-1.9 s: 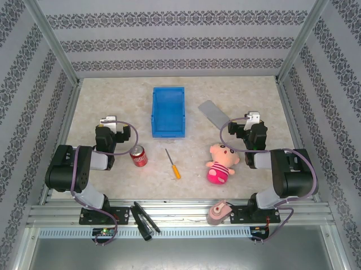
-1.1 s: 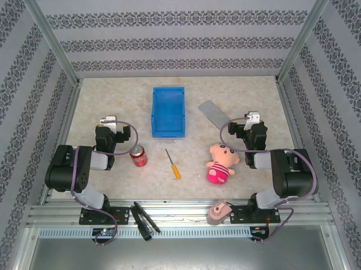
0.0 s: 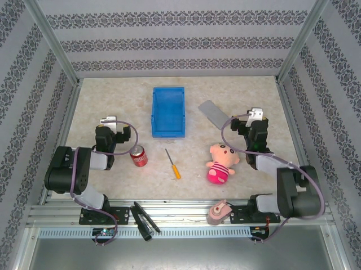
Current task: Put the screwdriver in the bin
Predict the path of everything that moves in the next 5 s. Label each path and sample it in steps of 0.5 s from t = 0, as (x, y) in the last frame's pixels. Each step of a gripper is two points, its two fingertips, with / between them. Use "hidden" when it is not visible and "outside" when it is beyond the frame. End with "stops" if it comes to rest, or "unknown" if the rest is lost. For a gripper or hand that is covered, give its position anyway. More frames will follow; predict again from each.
orange-handled screwdriver: (173, 165) (173, 165) (173, 165) (173, 165) (173, 165) (173, 165) (173, 165) (173, 162) (172, 158) (170, 143) (166, 121)
left gripper: (103, 129)/(124, 128) (95, 114)/(120, 114) (90, 114)/(115, 120) (91, 124)/(114, 131) (90, 126)/(114, 133) (90, 127)/(113, 135) (90, 128)/(113, 136) (90, 128)/(113, 136) (90, 129)/(113, 137) (91, 129)/(114, 138) (93, 130)/(116, 139)
right gripper: (242, 121)/(263, 122) (239, 116)/(263, 116) (197, 148)/(217, 138) (169, 165)/(187, 157) (166, 170)/(183, 164) (167, 170)/(182, 165) (168, 170)/(180, 165) (172, 166)/(177, 164) (171, 162)/(176, 160) (169, 147)/(174, 145) (165, 126)/(170, 124)

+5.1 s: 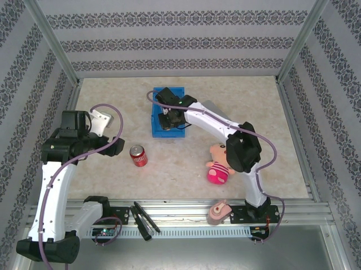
left gripper: (94, 130)/(116, 140) (94, 131)/(116, 140) (94, 131)/(116, 140) (94, 130)/(117, 140) (94, 130)/(117, 140) (93, 130)/(116, 138) (91, 129)/(115, 136) (95, 128)/(118, 132) (91, 133)/(115, 133) (95, 136)/(117, 134) (98, 137)/(119, 135)
right gripper: (164, 121)/(169, 120) (163, 118)/(168, 116) (162, 121)/(169, 119) (159, 121)/(172, 118) (159, 119)/(173, 115) (159, 108)/(174, 104) (175, 108)/(192, 103) (209, 116)/(228, 113) (230, 113)/(254, 113) (237, 122)/(260, 123) (240, 129)/(261, 131)

